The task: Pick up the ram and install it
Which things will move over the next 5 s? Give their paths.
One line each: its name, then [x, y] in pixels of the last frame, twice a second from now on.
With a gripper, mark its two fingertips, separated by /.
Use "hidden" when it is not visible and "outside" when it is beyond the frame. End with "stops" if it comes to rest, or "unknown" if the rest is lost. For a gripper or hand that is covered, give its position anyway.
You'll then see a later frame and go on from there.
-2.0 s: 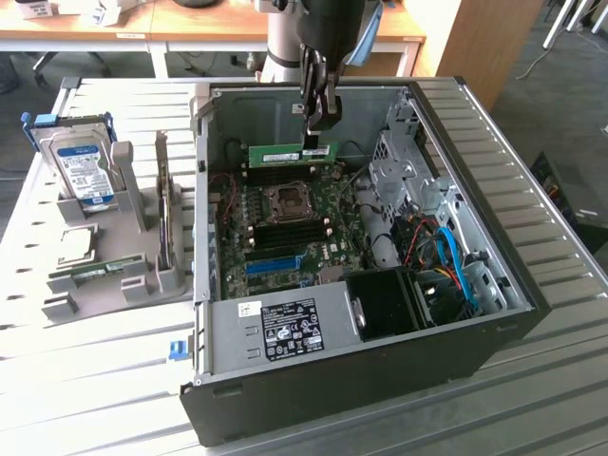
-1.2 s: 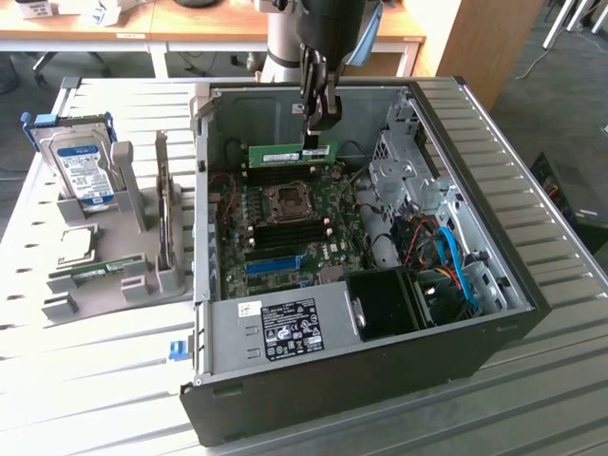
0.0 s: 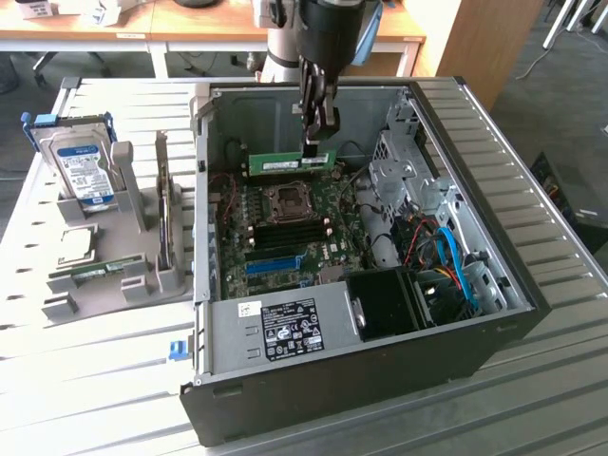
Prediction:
green RAM stick: [292, 163] [292, 169] [292, 174] [291, 178] [291, 182] [291, 185] stops
black robot gripper: [310, 158]/[309, 154] [309, 164]/[308, 160] [309, 170]/[308, 166] [308, 174]/[307, 171] [307, 179]/[306, 175] [307, 182]/[306, 179] [308, 182]/[307, 179] stops

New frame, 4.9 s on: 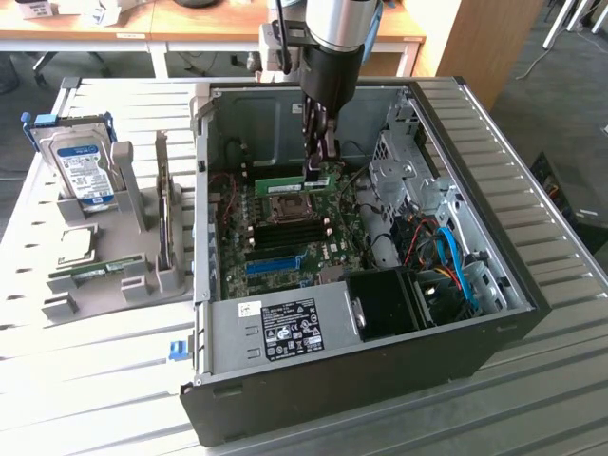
green RAM stick: [295, 185] [295, 185] [295, 185] [296, 182] [296, 179] [296, 175] [296, 174] stops
black robot gripper: [313, 181]/[312, 178] [313, 181]/[312, 178] [313, 181]/[312, 178] [313, 178]/[312, 175] [313, 175]/[312, 171] [313, 171]/[312, 167] [314, 169]/[313, 165] stops

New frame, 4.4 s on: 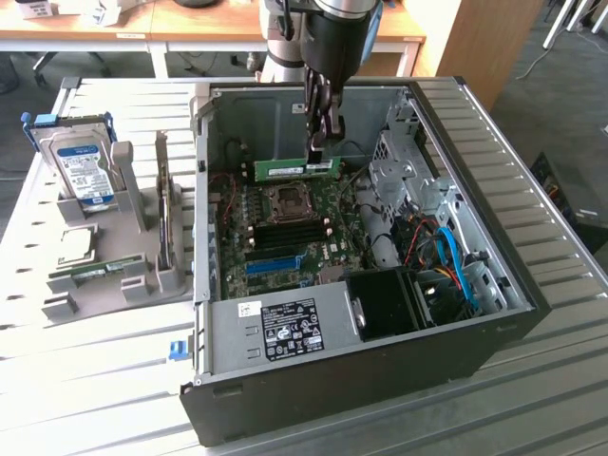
green RAM stick: [296, 169] [296, 169] [296, 170] [296, 173] [296, 178] [296, 182] [296, 187] [295, 192] [295, 196] [295, 201] [295, 205]
black robot gripper: [314, 164]/[313, 161] [314, 165]/[313, 161] [314, 165]/[313, 161] [314, 168]/[313, 165] [313, 174]/[312, 170] [313, 179]/[312, 175] [312, 184]/[311, 180] [311, 189]/[310, 185] [311, 194]/[310, 190] [310, 198]/[309, 194] [310, 203]/[309, 199]

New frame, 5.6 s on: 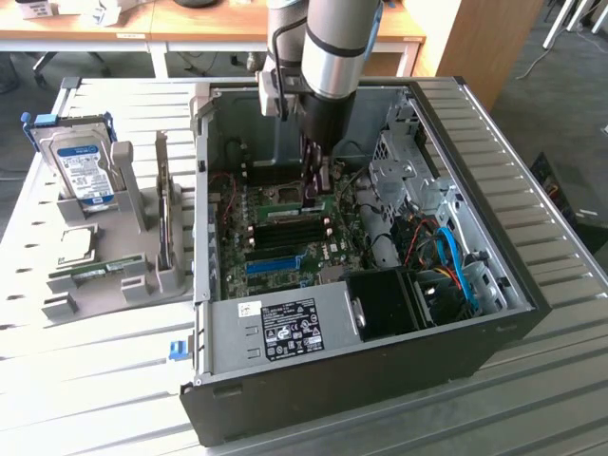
green RAM stick: [295, 211] [294, 214] [294, 218] [293, 221] [293, 224] stops
black robot gripper: [309, 208]/[308, 204] [308, 211]/[307, 207] [308, 214]/[307, 210] [307, 217]/[306, 214] [307, 220]/[306, 217] stops

